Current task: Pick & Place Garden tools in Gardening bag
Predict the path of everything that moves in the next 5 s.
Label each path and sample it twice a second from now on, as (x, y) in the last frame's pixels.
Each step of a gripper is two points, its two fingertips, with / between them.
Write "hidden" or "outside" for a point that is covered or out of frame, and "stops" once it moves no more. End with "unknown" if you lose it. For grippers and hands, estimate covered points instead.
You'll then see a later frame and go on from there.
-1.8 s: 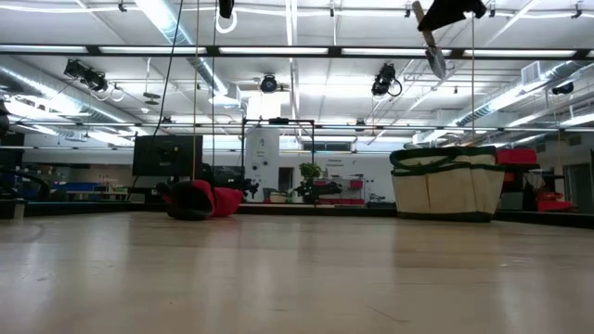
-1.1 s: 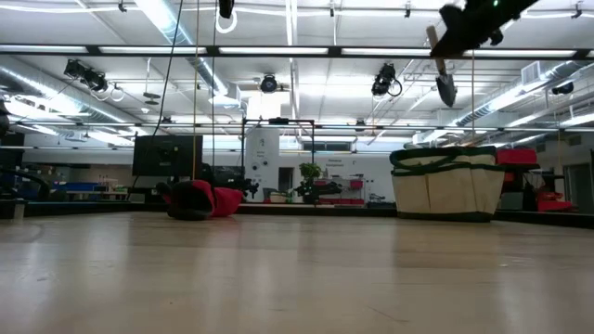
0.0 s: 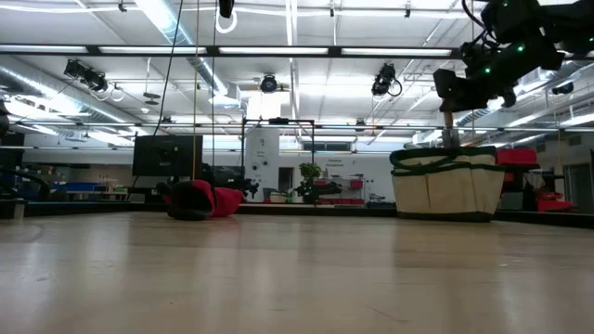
robot's right gripper: (440, 110)/(445, 110) (440, 112)/(445, 112) (438, 111)/(447, 113) (434, 111)/(452, 115) (423, 100)/(438, 107) (417, 62)/(430, 69) (411, 55)/(422, 64) (408, 51)/(418, 61) stops

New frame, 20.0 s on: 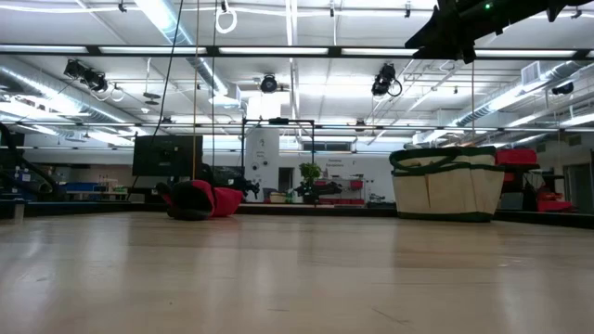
hand rake with wooden handle: hidden hidden (85, 17) (188, 20) (290, 23) (332, 25) (334, 25) (336, 24) stops
robot's left gripper: outside outside (155, 66)/(134, 77) (250, 59)/(235, 66) (300, 64)/(294, 68) (305, 67)/(305, 67) (310, 68)/(311, 65) (312, 66)/(313, 60) (312, 62)/(314, 55) (314, 60)/(315, 53) (317, 55)/(319, 47)

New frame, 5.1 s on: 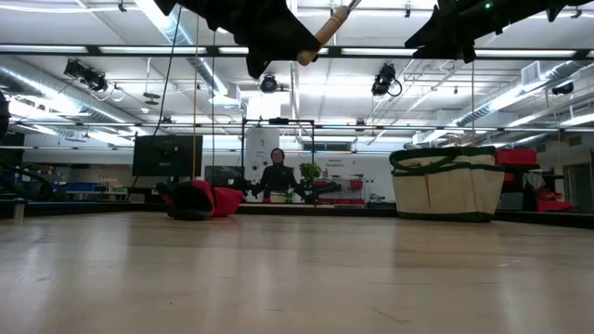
hand rake with wooden handle: (337, 20) (337, 26) (324, 53) (319, 51) (312, 53) (312, 46) (313, 39) (314, 38) (315, 37) (317, 34) (321, 26)
robot's left gripper: (317, 56)/(319, 48) (316, 62)/(318, 54) (312, 77)/(316, 69) (317, 67)/(321, 58) (313, 67)/(316, 58) (314, 59)/(317, 50) (316, 51)/(319, 41) (317, 50)/(319, 41) (317, 49)/(319, 40) (319, 46)/(321, 36) (323, 37)/(325, 27)
robot's right gripper: (405, 45)/(413, 55) (405, 45)/(413, 55) (405, 45)/(413, 55) (405, 45)/(413, 55) (405, 45)/(413, 55) (404, 40)/(412, 52) (401, 37)/(410, 46) (373, 30)/(377, 41) (366, 19)/(370, 30) (365, 36)/(371, 20) (347, 51)/(346, 18)

